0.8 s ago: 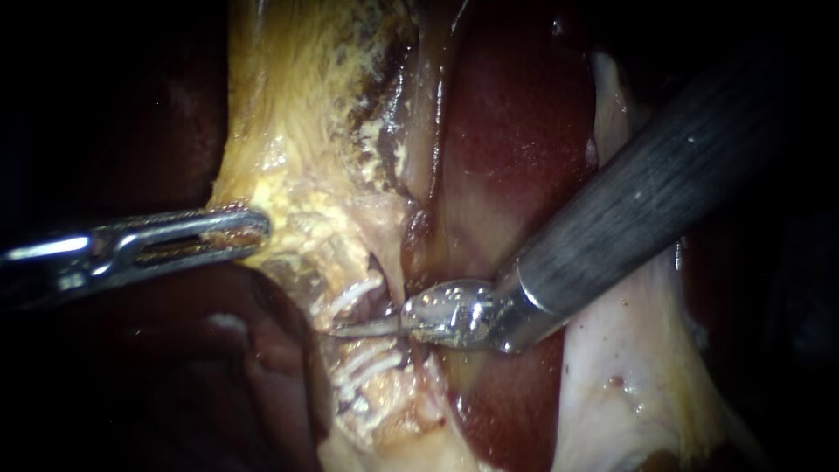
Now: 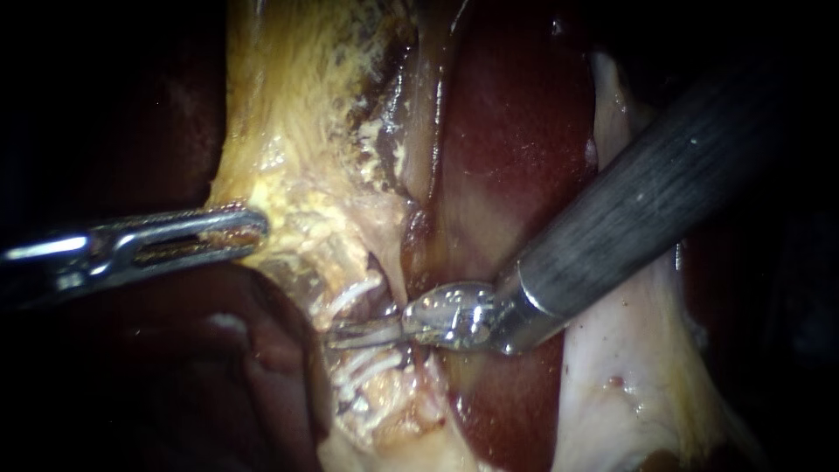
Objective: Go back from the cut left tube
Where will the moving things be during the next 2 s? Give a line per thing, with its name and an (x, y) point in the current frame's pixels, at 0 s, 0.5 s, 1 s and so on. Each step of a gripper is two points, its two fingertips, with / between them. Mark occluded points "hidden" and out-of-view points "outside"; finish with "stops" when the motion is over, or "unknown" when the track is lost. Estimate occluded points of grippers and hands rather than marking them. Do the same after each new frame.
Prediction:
right gripper: (336, 329)/(324, 345) (346, 317)/(330, 358) (379, 296)/(369, 352) (428, 269)/(430, 333) (477, 243)/(491, 314)

